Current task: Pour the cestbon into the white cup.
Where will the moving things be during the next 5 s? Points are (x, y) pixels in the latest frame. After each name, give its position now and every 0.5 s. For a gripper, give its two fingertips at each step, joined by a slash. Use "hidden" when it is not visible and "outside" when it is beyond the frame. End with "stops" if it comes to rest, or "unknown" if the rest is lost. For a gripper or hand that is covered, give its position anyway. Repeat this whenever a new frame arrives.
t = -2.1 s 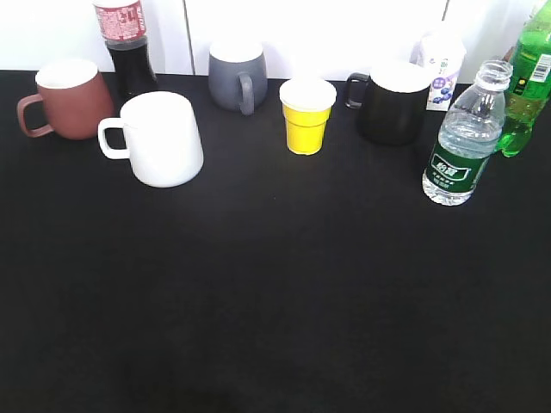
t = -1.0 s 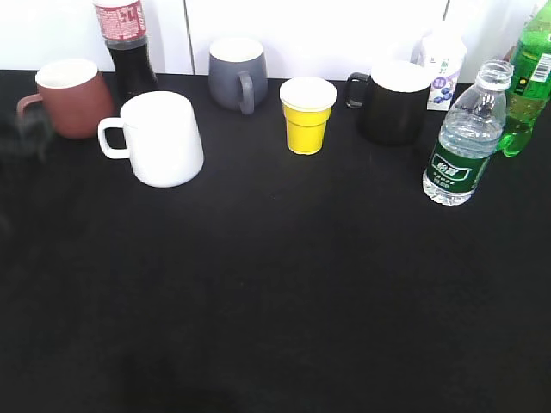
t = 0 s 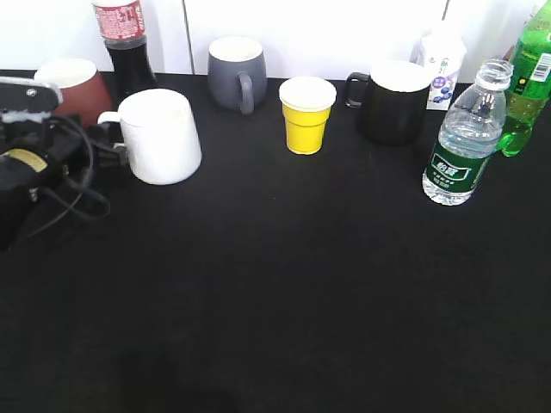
white mug: (158, 136) (163, 130) (210, 150) (230, 168) (230, 172) (229, 174) (234, 180) (247, 197) (364, 201) (387, 179) (384, 185)
clear water bottle with green label: (465, 139) (465, 139) (465, 139) (465, 139) (465, 139) (467, 138) (465, 135) (456, 132) (471, 60) (479, 54) (473, 59)
robot's left gripper: (82, 124)/(113, 126) (124, 118)/(128, 119) (208, 116)/(211, 119) (208, 122)/(211, 124) (207, 125)/(210, 127) (207, 128)/(210, 130) (207, 128)/(210, 130) (227, 143)/(229, 146) (347, 118)/(351, 121) (361, 118)/(365, 121) (357, 127)/(360, 130)
robot's right gripper: outside outside outside outside (512, 184)/outside (443, 170)/(491, 161) (425, 146)/(458, 138) (415, 146)/(445, 135) (420, 74)/(455, 29) (429, 65)/(456, 10) (436, 60)/(457, 6)

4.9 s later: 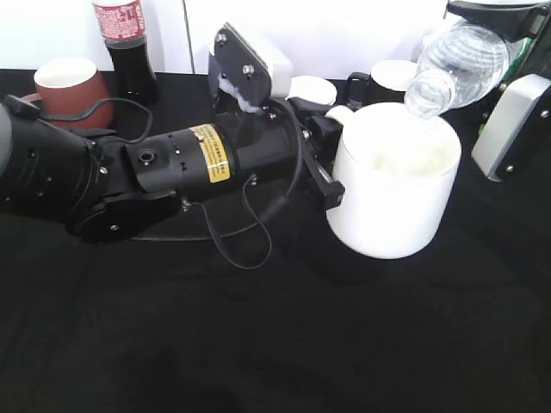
white mug: (387, 179) (378, 195) (377, 197) (377, 199) (376, 197) (362, 157) (205, 112) (154, 131) (165, 134) stops
clear water bottle with green label: (472, 62) (475, 55) (475, 52) (475, 49) (476, 45) (487, 23) (486, 34) (486, 39) (486, 44) (484, 48) (478, 90)
robot's left gripper: (361, 119)/(364, 122) (350, 139)/(354, 142) (350, 140)/(354, 143) (350, 140)/(354, 143) (351, 141)/(354, 144) (333, 101)/(337, 103) (166, 72)/(170, 74) (115, 128)/(118, 128) (128, 112)/(138, 114) (90, 155)/(109, 157) (68, 81)/(90, 90)
robot's right gripper: (433, 62)/(454, 9) (441, 50)/outside (443, 47)/outside (447, 39)/outside (448, 36)/outside (436, 24)/outside (438, 28)/(473, 14) (438, 39)/(473, 26) (438, 41)/(473, 27) (438, 23)/(473, 9) (454, 87)/(489, 87)

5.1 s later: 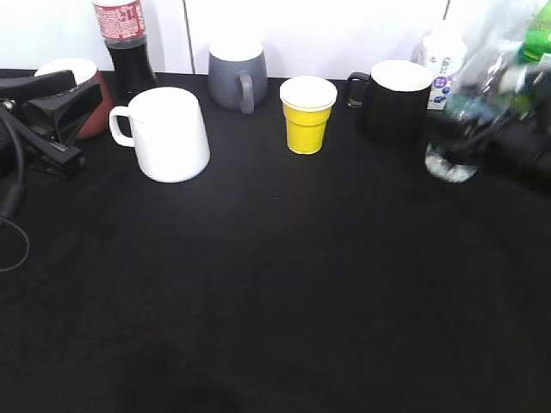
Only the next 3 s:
clear water bottle with green label: (477, 100) (461, 128) stops
robot's left gripper: (69, 82)/(91, 91) (68, 80)/(90, 88) (70, 91)/(92, 100) (73, 170)/(95, 176) outside outside outside
robot's right gripper: (431, 122)/(464, 116) (418, 144)/(453, 134) (440, 179)/(485, 168) outside outside stops

